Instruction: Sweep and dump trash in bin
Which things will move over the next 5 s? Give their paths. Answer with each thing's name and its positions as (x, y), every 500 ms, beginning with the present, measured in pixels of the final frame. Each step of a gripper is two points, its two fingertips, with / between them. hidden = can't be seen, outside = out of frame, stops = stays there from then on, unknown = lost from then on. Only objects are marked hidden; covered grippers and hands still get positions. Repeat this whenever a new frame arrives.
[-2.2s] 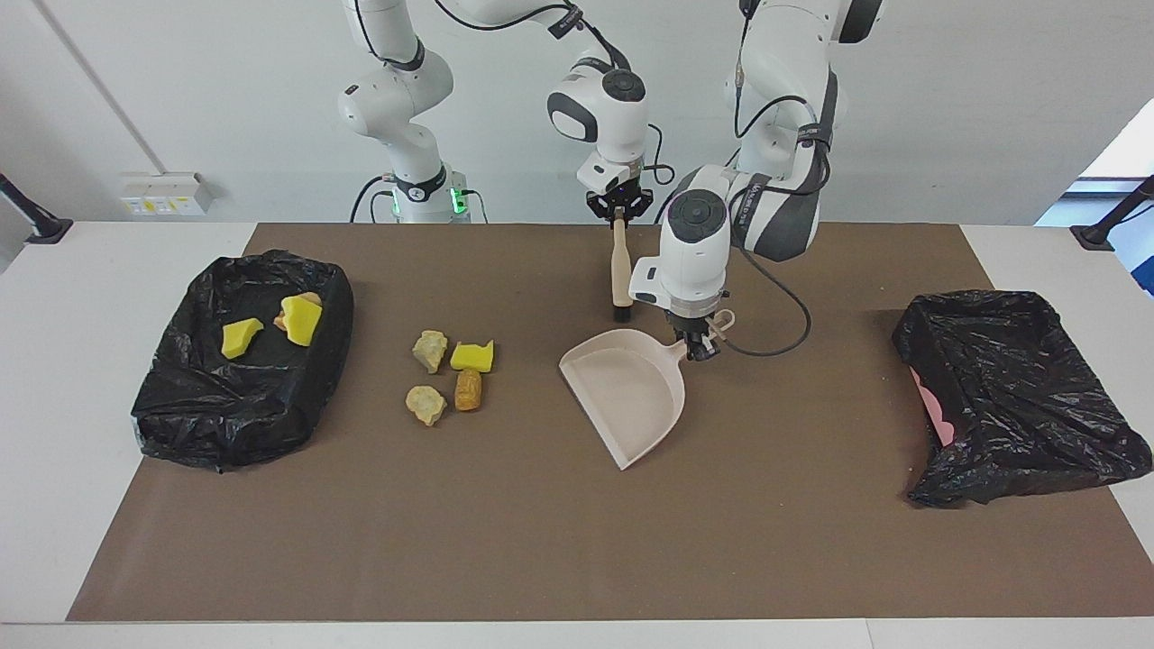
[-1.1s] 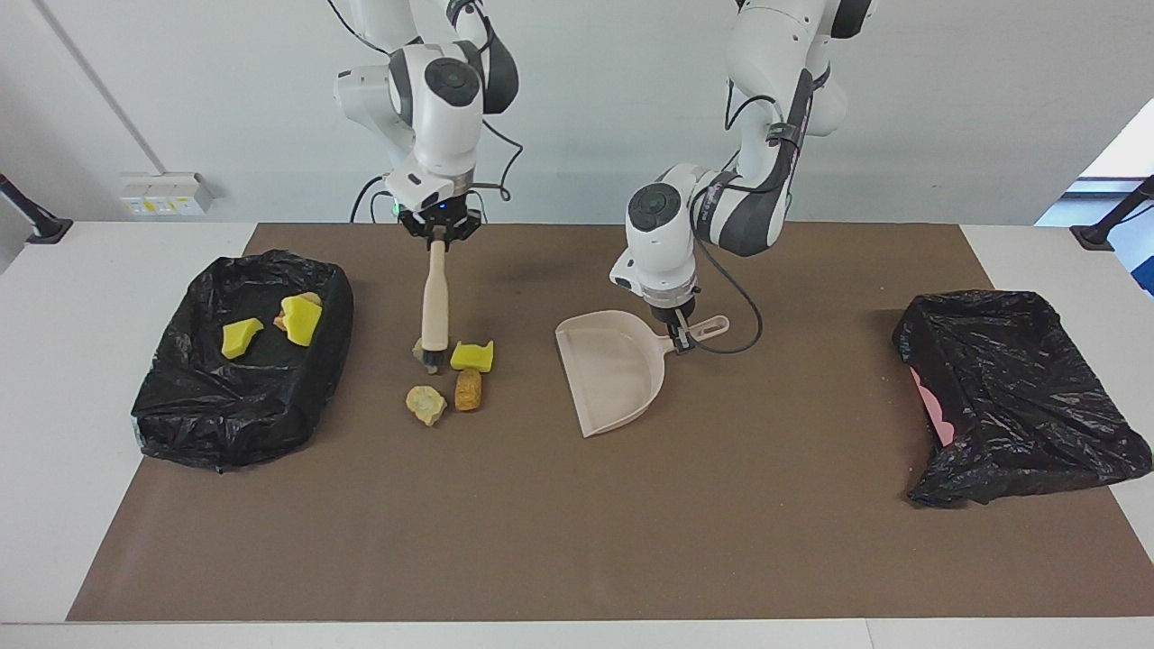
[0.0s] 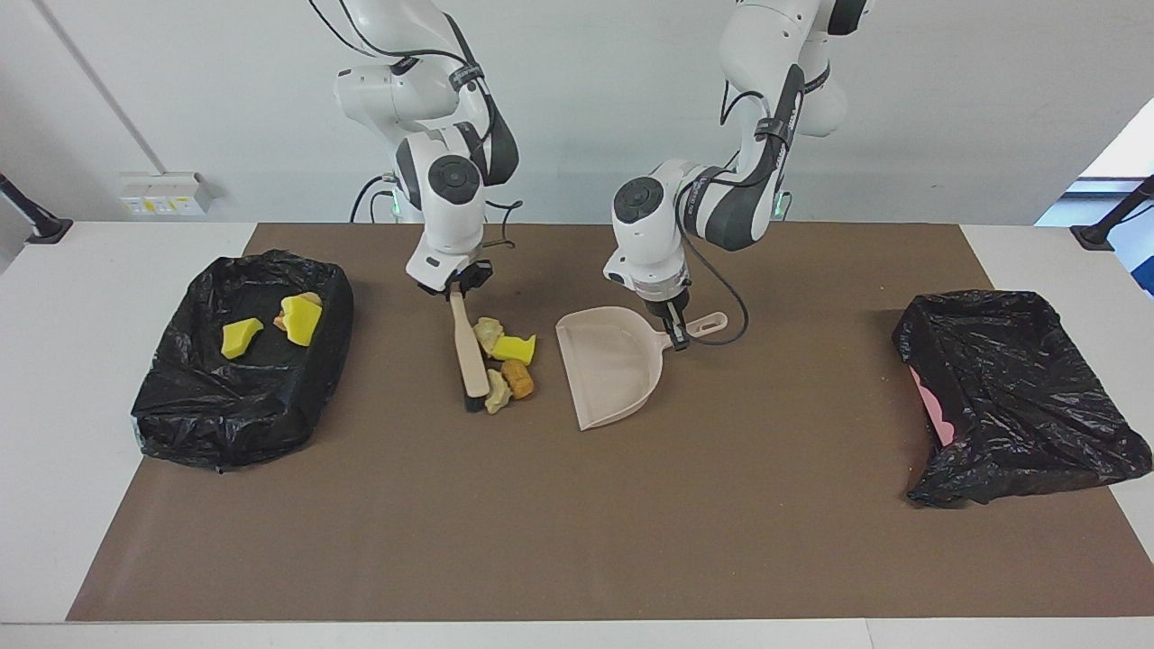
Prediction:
beige hand brush: (467, 346) (528, 330) (544, 318) (515, 314) (527, 314) (548, 310) (543, 285) (549, 262) (572, 258) stops
beige dustpan: (617, 362) (617, 362) (617, 362) (617, 362) (617, 362) (617, 362) (632, 369) (680, 373) (761, 366) (874, 348) (973, 331)
yellow sponge piece: (514, 348) (564, 328) (594, 322) (591, 332) (591, 332) (605, 333) (628, 338) (674, 340) (753, 332) (864, 313) (960, 295)
small striped croissant: (489, 335) (533, 325) (561, 321) (563, 324) (563, 324) (580, 327) (604, 331) (647, 334) (723, 327) (828, 308) (921, 295)
pale yellow food piece: (496, 391) (556, 378) (592, 370) (590, 370) (590, 370) (593, 370) (607, 376) (654, 382) (737, 376) (853, 357) (958, 341)
orange-brown nugget: (517, 377) (576, 366) (611, 359) (611, 359) (611, 359) (620, 362) (640, 369) (689, 373) (773, 366) (886, 345) (986, 325)
robot's left gripper: (674, 336)/(679, 349) (675, 337)/(680, 349) (675, 336)/(680, 349) (675, 337)/(680, 349) (675, 337)/(680, 350) (675, 337)/(680, 350) (680, 341)/(685, 354) (743, 347)/(749, 361) (863, 328)/(873, 342) (985, 298)/(1000, 312) (1066, 273)/(1086, 284)
robot's right gripper: (476, 290)/(489, 287) (541, 278)/(553, 274) (523, 260)/(537, 256) (470, 257)/(484, 255) (528, 260)/(541, 259) (544, 254)/(556, 252) (519, 227)/(533, 227) (551, 211)/(564, 211) (568, 214)/(580, 214) (571, 217)/(582, 218) (573, 222)/(585, 222)

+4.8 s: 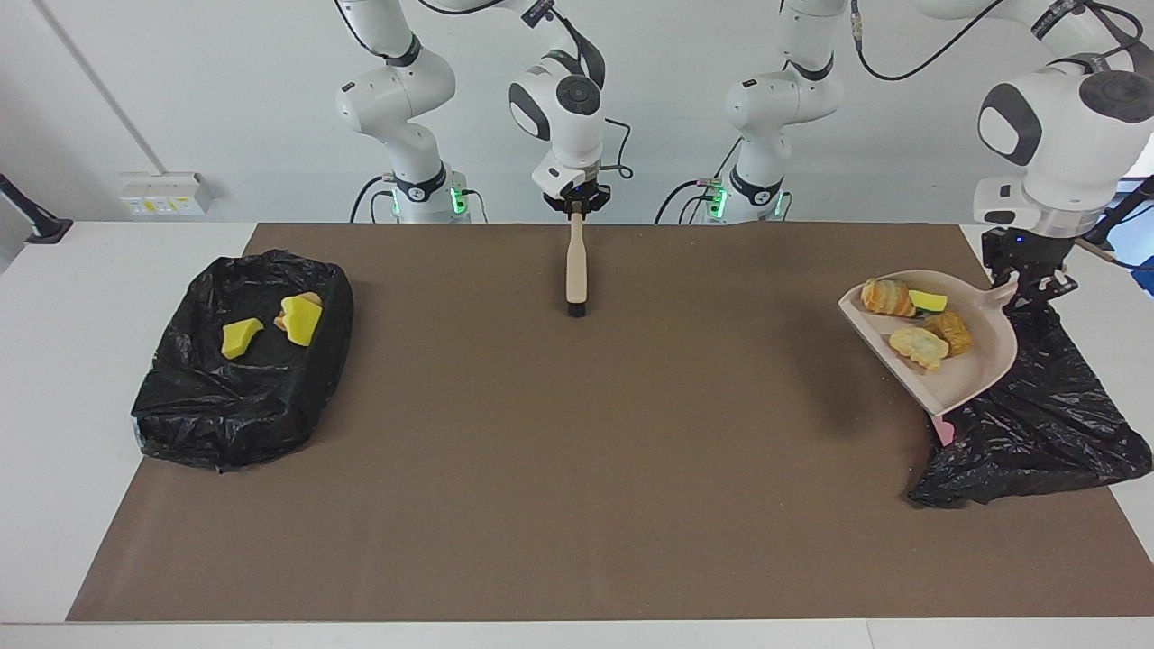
beige dustpan: (936, 337) (1012, 325) (1084, 333) (1089, 335) (1089, 332) (1084, 324) (1064, 320) (1022, 333) (863, 370) (725, 401) (638, 430)
yellow sponge piece: (925, 301) (997, 289) (1078, 297) (1077, 306) (1008, 350) stops
small striped croissant: (887, 297) (956, 292) (1035, 299) (1039, 301) (993, 383) (988, 391) stops
pale yellow food piece: (918, 346) (1001, 336) (1075, 346) (1033, 363) hidden hidden hidden hidden hidden hidden hidden
orange-brown nugget: (948, 332) (1026, 318) (1112, 331) (1088, 347) (1037, 382) stops
robot's left gripper: (1026, 284)/(1044, 296) (1118, 275)/(1139, 287) outside outside outside outside (1095, 273)/(1113, 286) (932, 303)/(951, 313) (794, 317)/(813, 321) (681, 332)/(699, 332) (618, 367)/(636, 366)
robot's right gripper: (571, 220)/(583, 220) (569, 224)/(592, 224) (563, 237)/(606, 237) (517, 268)/(566, 271) (425, 294)/(479, 300) (322, 261)/(382, 267) (252, 201)/(319, 204) (229, 196)/(296, 199) stops

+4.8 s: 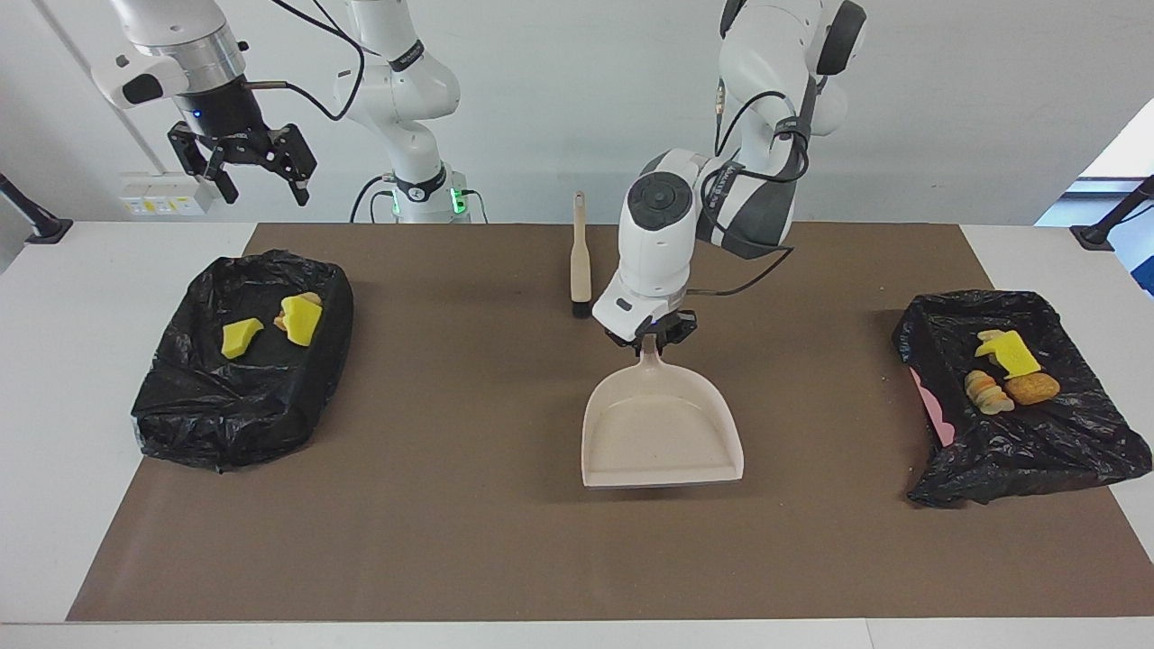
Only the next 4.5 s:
beige dustpan: (660, 420) (595, 448) (583, 440) stops
robot's left gripper: (638, 353)/(656, 352) (578, 386)/(595, 385) (567, 378)/(584, 377) (565, 373)/(584, 372) (552, 355)/(604, 355) (639, 316)/(698, 320) (764, 251)/(829, 258) (830, 197)/(896, 205) (852, 193)/(918, 202) (870, 190)/(938, 199)

